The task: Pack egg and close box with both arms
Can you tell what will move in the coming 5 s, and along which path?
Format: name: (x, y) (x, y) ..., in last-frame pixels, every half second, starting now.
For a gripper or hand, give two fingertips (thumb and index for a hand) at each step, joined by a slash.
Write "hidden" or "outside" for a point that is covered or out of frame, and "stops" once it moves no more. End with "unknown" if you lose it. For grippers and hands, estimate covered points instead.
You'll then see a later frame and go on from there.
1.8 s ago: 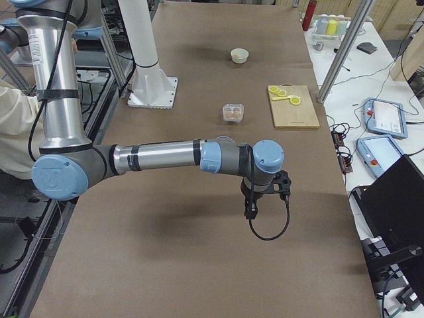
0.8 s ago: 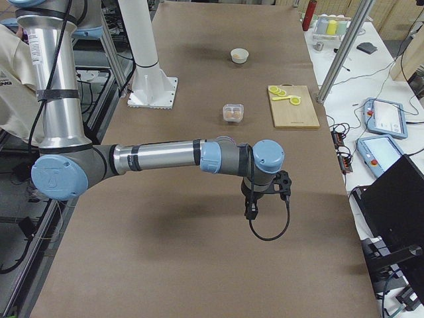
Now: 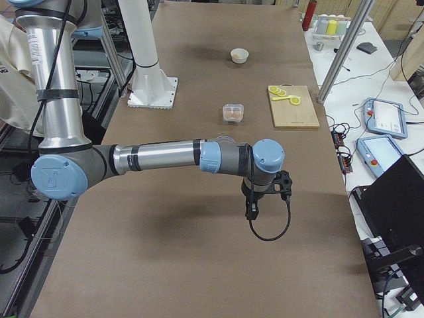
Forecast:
robot's left gripper: outside/(241, 2) outside/(241, 2) outside/(241, 2) outside/(241, 2) outside/(241, 2) outside/(242, 2) outside/(242, 2) outside/(243, 2) outside/(246, 1) outside/(254, 4) (259, 6)/(256, 12)

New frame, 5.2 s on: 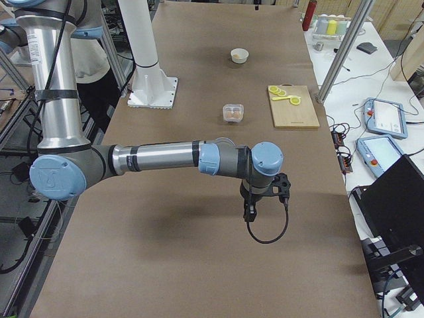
robot's left gripper: (259, 9)/(256, 15) (258, 23)/(256, 28) (258, 31)/(256, 37) (253, 38)/(252, 44) (248, 43)/(246, 49) (244, 47)/(242, 53) (241, 50)/(239, 56) (240, 52)/(238, 58) (239, 53)/(237, 59) stops

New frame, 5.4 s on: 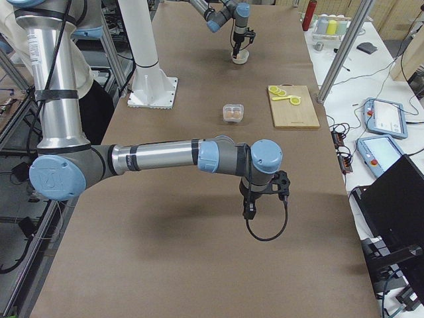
human hand on the right: outside outside outside outside outside outside outside (94, 68)/(93, 73) (90, 96)/(88, 101) (89, 106)/(87, 111) (90, 106)/(87, 111)
robot's left gripper: (237, 56)/(235, 62) (237, 57)/(235, 63) (238, 58)/(235, 63) (237, 57)/(235, 63) (237, 57)/(235, 62) (237, 57)/(235, 62) (237, 57)/(235, 62) (237, 57)/(235, 62) (237, 57)/(235, 61) (241, 52)/(239, 56) (247, 48)/(246, 52)
robot's right gripper: (245, 191)/(246, 215) (244, 186)/(245, 209) (244, 185)/(245, 208) (244, 185)/(245, 209) (245, 185)/(245, 208) (245, 185)/(245, 208) (244, 185)/(245, 208) (245, 185)/(245, 208) (245, 185)/(245, 208) (246, 182)/(247, 205) (244, 175)/(244, 199)

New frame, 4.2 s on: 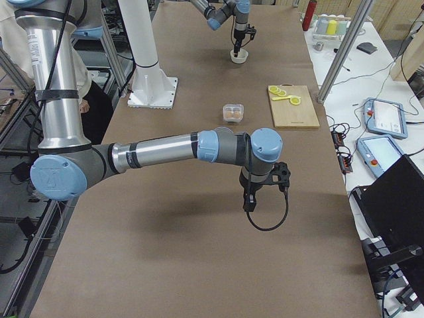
brown egg: (236, 56) (239, 55) (241, 55) (241, 59) (238, 69) (231, 91) (229, 104) (229, 106) stops
robot's left gripper: (238, 55)/(236, 60) (243, 49)/(242, 54) (247, 50)/(247, 54) (242, 63)/(243, 66) (239, 80)/(241, 82) (234, 98)/(235, 100) (229, 104)/(230, 106) (229, 106)/(231, 108) (231, 106)/(232, 108) stops
robot's right gripper: (245, 184)/(246, 208) (245, 179)/(246, 202) (243, 175)/(244, 198) stops

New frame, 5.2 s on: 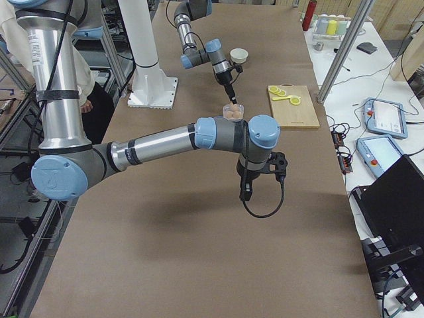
robot's left gripper: (233, 103)/(235, 106) (236, 102)/(238, 104) (243, 92)/(247, 96) (246, 63)/(250, 68) (250, 40)/(254, 45) (255, 27)/(258, 30) (255, 24)/(258, 28) (255, 23)/(259, 27) (255, 24)/(258, 28) (255, 24)/(258, 29) (252, 17)/(253, 23)
robot's right gripper: (243, 174)/(243, 197) (244, 173)/(244, 196) (244, 166)/(245, 188) (247, 151)/(247, 171) (240, 143)/(239, 154) (238, 140)/(238, 140) (237, 129)/(237, 129) (236, 119)/(236, 119) (235, 101)/(235, 101) (235, 85)/(235, 86) (250, 81)/(248, 94)

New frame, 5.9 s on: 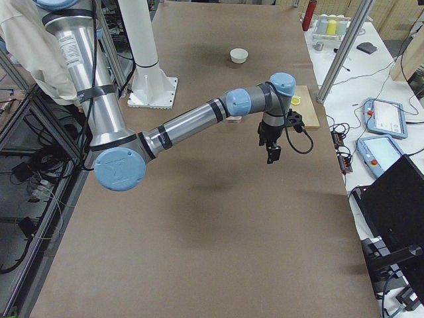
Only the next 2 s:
robot's right gripper: (261, 148)/(269, 165) (245, 181)/(249, 203) (237, 195)/(239, 219) stops

